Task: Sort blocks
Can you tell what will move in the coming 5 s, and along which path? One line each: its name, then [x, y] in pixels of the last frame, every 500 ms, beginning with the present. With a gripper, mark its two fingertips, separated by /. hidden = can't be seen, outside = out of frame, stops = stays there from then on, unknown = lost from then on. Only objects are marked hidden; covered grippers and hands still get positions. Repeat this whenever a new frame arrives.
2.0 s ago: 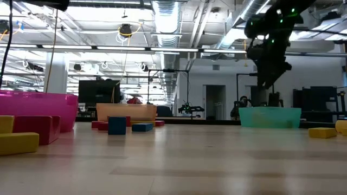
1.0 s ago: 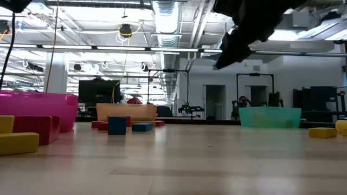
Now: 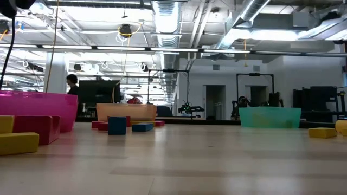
robot's left gripper: [9, 11]/outside [50, 13]/[28, 5] [62, 20]/[43, 13] [62, 18]/[43, 12] [64, 13]/[44, 6] [63, 13]/[44, 6] [60, 13]/[40, 5] [60, 11]/[40, 3] outside outside outside

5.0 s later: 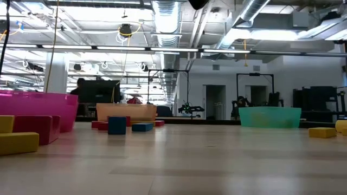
blue rectangular block: hidden hidden hidden hidden hidden [131, 49] [129, 71] [128, 93] hidden hidden hidden
robot's left gripper: outside outside outside outside outside [136, 39]/[135, 41] [130, 70]/[130, 71] [129, 100]/[129, 101] [131, 99]/[131, 101] [130, 75]/[130, 76] [102, 67]/[97, 65]
robot's right gripper: outside outside outside outside [188, 14]/[175, 40] [225, 30]/[203, 54] [246, 20]/[216, 46] [245, 12]/[215, 40] [222, 24]/[204, 44] [165, 43]/[164, 48] [134, 81]/[137, 79]

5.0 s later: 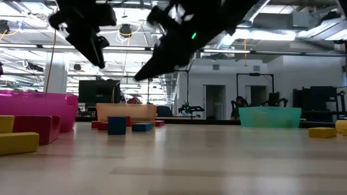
long yellow block: [322, 133] [322, 133] [322, 133] [322, 133] [322, 133] [322, 133] [316, 133] [302, 125] [255, 75] [211, 22] [199, 8]
robot's left gripper: [103, 69]/[98, 67] [81, 51]/[70, 46] [57, 55]/[41, 50] [41, 52]/[20, 46] [41, 63]/[18, 58] [45, 55]/[22, 49] [61, 44]/[42, 37] [60, 42]/[39, 34] outside outside outside
robot's right gripper: [135, 78]/[138, 77] [124, 99]/[131, 98] [117, 102]/[125, 101] [203, 104]/[195, 103] [326, 106]/[303, 101] outside/[321, 120] [332, 137]/[310, 128] [325, 141]/[308, 134] [259, 78]/[250, 84] outside/[202, 10] outside/[196, 12]

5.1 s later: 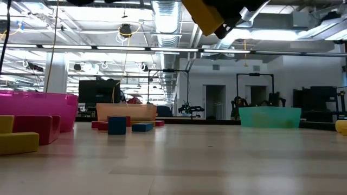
long yellow block: [199, 8] [202, 13] [201, 16] [199, 18] hidden hidden hidden hidden hidden [194, 1] [205, 25]
robot's left gripper: outside outside outside [190, 0]/[185, 2] outside outside outside outside outside outside [155, 9]/[149, 5]
robot's right gripper: outside/[196, 12] [209, 7]/[201, 20] [205, 9]/[198, 22] [210, 16]/[202, 29] [220, 35]/[211, 45] [205, 9]/[204, 13] outside/[194, 1] [196, 2]/[196, 7] outside outside [208, 42]/[209, 42]

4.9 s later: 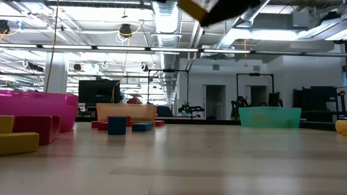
long yellow block: [196, 11] [230, 63] [249, 86] [261, 94] [268, 95] [269, 115] [269, 120] stops
red arch block: [36, 130] [36, 130] [36, 130] [36, 130] [36, 130] [36, 130] [36, 130] [36, 130] [36, 130] [40, 128] [62, 105]
robot's left gripper: outside [123, 23]/[109, 17] [94, 43]/[70, 36] [79, 32]/[47, 23] [79, 32]/[47, 23] [71, 40]/[37, 31] [60, 82]/[33, 81] [59, 104]/[41, 103] [64, 110]/[50, 109] [62, 133]/[48, 134] [79, 108]/[77, 108]
robot's right gripper: [201, 23]/[201, 24] [239, 78]/[240, 77] [256, 91]/[258, 90] [269, 98]/[271, 97] [276, 99]/[279, 98] [269, 100]/[278, 97] [258, 99]/[267, 96] [250, 97]/[258, 94] [243, 95]/[251, 92] [238, 91]/[245, 89] [232, 86]/[238, 85]

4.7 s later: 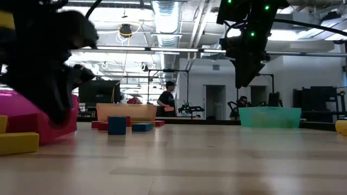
red arch block: [43, 126] [79, 87] [98, 49] [96, 23] [71, 21] hidden hidden hidden hidden hidden hidden
robot's left gripper: [65, 123]/[61, 124] [95, 90]/[93, 90] [117, 44]/[116, 43] [119, 15]/[117, 15] [84, 19]/[82, 19] [55, 45]/[54, 45] [40, 79]/[39, 80] [41, 85]/[35, 87] [47, 84]/[37, 86] [38, 62]/[12, 54] outside
robot's right gripper: [237, 89]/[244, 87] [221, 76]/[227, 77] [194, 20]/[197, 35] [191, 2]/[191, 24] [185, 13]/[184, 35] [168, 24]/[166, 47] [168, 24]/[166, 47] [168, 23]/[166, 46] [168, 23]/[167, 46] [180, 14]/[173, 42] [184, 9]/[175, 40]

